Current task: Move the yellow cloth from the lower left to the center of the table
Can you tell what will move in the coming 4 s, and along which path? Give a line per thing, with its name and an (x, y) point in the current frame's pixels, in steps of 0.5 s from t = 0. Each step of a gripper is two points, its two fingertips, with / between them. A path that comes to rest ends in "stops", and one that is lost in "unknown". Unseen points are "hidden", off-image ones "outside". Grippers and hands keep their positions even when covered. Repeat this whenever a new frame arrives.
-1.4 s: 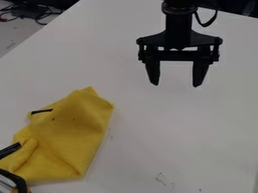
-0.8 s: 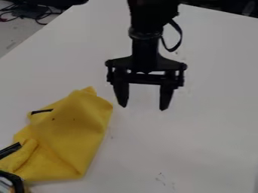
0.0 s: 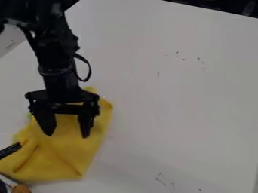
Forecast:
yellow cloth: (60, 139) (60, 139) (62, 135) (87, 119) (130, 109) (134, 106) stops
black robot gripper: (50, 136)/(85, 138) (53, 145)/(87, 147) (66, 141)/(97, 144) (92, 124)/(121, 128) (133, 114)/(162, 118) (150, 97)/(181, 103) (137, 80)/(170, 86) (106, 65)/(140, 68) (64, 63)/(95, 64)

